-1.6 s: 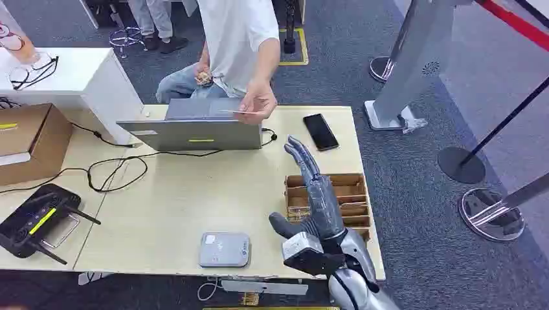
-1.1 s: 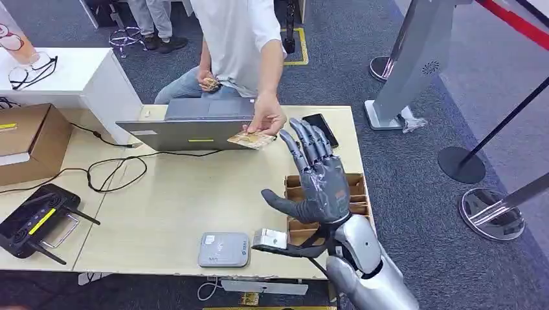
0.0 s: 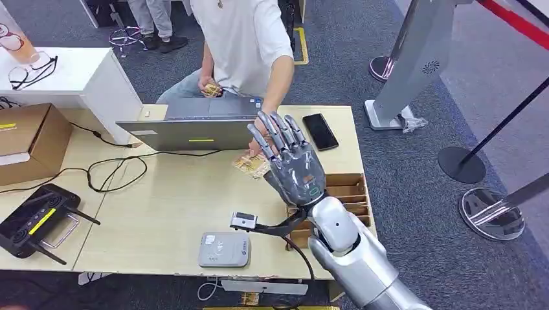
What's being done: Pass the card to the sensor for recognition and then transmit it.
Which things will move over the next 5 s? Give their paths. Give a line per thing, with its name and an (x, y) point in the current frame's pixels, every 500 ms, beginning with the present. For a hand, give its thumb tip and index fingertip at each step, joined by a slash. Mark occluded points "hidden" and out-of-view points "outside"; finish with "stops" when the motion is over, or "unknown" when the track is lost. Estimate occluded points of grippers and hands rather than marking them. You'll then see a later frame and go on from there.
yellow printed card: (253, 165) (248, 164) (243, 163) (231, 180) (214, 209) (215, 222) (221, 230) (227, 238) (229, 243) (230, 247) (231, 248)
robot hand: (266, 175)/(250, 126) (259, 171)/(249, 138) (252, 168)/(247, 151) (240, 181)/(239, 169) (224, 205)/(226, 192) (225, 217)/(226, 204) (230, 227)/(231, 214) (235, 236)/(235, 223) (237, 241)/(236, 228) (238, 244)/(235, 231) (239, 246)/(236, 232)
human hand on the left: (216, 87)/(211, 95) (217, 87)/(211, 95) (218, 87)/(212, 94) (217, 84)/(212, 92) (216, 81)/(213, 89) (213, 80)/(211, 88) (211, 79)/(208, 87) (208, 78)/(205, 87) (209, 79)/(205, 87) stops
human hand on the right: (252, 154)/(262, 158) (257, 118)/(266, 124) (261, 81)/(270, 91) (247, 70)/(250, 80) (219, 76)/(216, 85) (211, 77)/(207, 86) (207, 78)/(204, 86) (204, 78)/(201, 86) (205, 79)/(201, 87) (206, 79)/(203, 88) (209, 80)/(205, 89)

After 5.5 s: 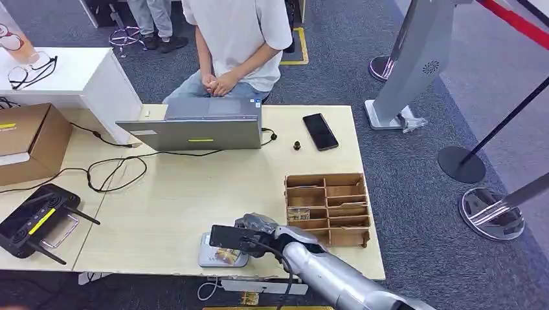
yellow printed card: (232, 248) (232, 248) (232, 248) (222, 239) (216, 223) (225, 197) (240, 165) (251, 134) (246, 138) (217, 83) (198, 46)
stack of yellow cards: hidden hidden hidden hidden (219, 85) (213, 85) (207, 85) (211, 88) (216, 90) stops
robot hand: (239, 246)/(238, 233) (239, 246)/(238, 233) (239, 246)/(238, 232) (231, 235)/(232, 221) (228, 219)/(230, 204) (239, 194)/(241, 180) (254, 166)/(256, 154) (263, 139)/(262, 128) (256, 144)/(255, 134) (250, 154)/(252, 117) (246, 164)/(251, 105)
human hand on the right: (212, 81)/(208, 89) (201, 78)/(198, 85) (201, 77)/(198, 85) (211, 76)/(208, 85) (220, 68)/(218, 81) (228, 58)/(221, 81) (232, 85)/(223, 111) (224, 146)/(234, 159) (226, 129)/(224, 140) (211, 80)/(208, 87) (203, 46)/(199, 52)

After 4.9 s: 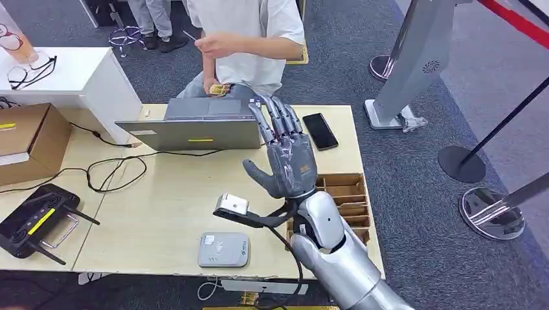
yellow printed card: (194, 39) (217, 76) (215, 78) (214, 80) (195, 60) (196, 64) (220, 67) (230, 63) (211, 63) (196, 62) (197, 61)
stack of yellow cards: (220, 89) (216, 81) (215, 81) (214, 82) (192, 76) (197, 75) (227, 83) (242, 81) (215, 76) (194, 74) (195, 84)
robot hand: (245, 163)/(250, 104) (246, 167)/(255, 108) (253, 182)/(259, 126) (260, 198)/(263, 145) (273, 206)/(269, 155) (283, 210)/(275, 159) (289, 211)/(284, 160) (296, 210)/(294, 159) (303, 210)/(300, 160) (308, 210)/(304, 163) (306, 206)/(304, 172)
human hand on the left: (220, 86)/(215, 93) (217, 75)/(213, 84) (217, 75)/(212, 83) (217, 74)/(212, 82) (200, 56)/(193, 56) (202, 56)/(194, 58) (221, 58)/(212, 65) (230, 56)/(221, 64) (215, 56)/(207, 61) (203, 55)/(196, 58) (202, 52)/(194, 54)
human hand on the right: (199, 40)/(196, 45) (218, 70)/(214, 81) (215, 72)/(212, 83) (213, 74)/(209, 85) (188, 71)/(186, 80) (192, 69)/(191, 80) (227, 73)/(220, 84) (239, 71)/(236, 82) (212, 68)/(209, 78) (190, 67)/(188, 77) (190, 78)/(189, 87)

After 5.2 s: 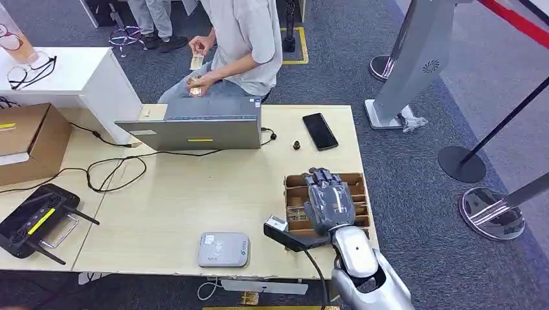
yellow printed card: (197, 60) (218, 67) (233, 74) (239, 79) hidden hidden hidden hidden (227, 86) (214, 86) (207, 88)
thin card: (303, 188) (303, 188) (302, 188) (300, 189) (300, 189) (298, 182) (297, 177) (290, 173) (281, 170) (271, 155) (262, 144)
stack of yellow cards: (196, 88) (225, 86) (242, 84) (242, 81) hidden hidden hidden hidden (227, 86) (214, 86) (207, 88)
robot hand: (305, 204)/(304, 176) (304, 202)/(302, 178) (302, 199)/(300, 180) (299, 194)/(298, 182) (298, 193)/(295, 182) (296, 187)/(294, 177) (295, 180)/(293, 172) (288, 176)/(286, 168) (279, 173)/(276, 166) (274, 159)/(272, 151) (262, 148)/(262, 138)
human hand on the left: (202, 51)/(193, 53) (221, 59)/(212, 64) (234, 67)/(226, 75) (238, 75)/(233, 85) (220, 75)/(215, 83) (208, 70)/(201, 77) (209, 71)/(204, 80) (217, 76)/(212, 85) (227, 82)/(222, 92) (216, 82)/(209, 90) (211, 84)/(202, 90)
human hand on the right: (190, 82)/(189, 91) (220, 80)/(218, 89) (238, 77)/(236, 87) (238, 74)/(238, 85) (218, 73)/(214, 82) (203, 71)/(200, 79) (204, 71)/(202, 80) (235, 47)/(228, 63) (282, 4)/(269, 33) (268, 84)/(261, 118) (249, 120)/(252, 157)

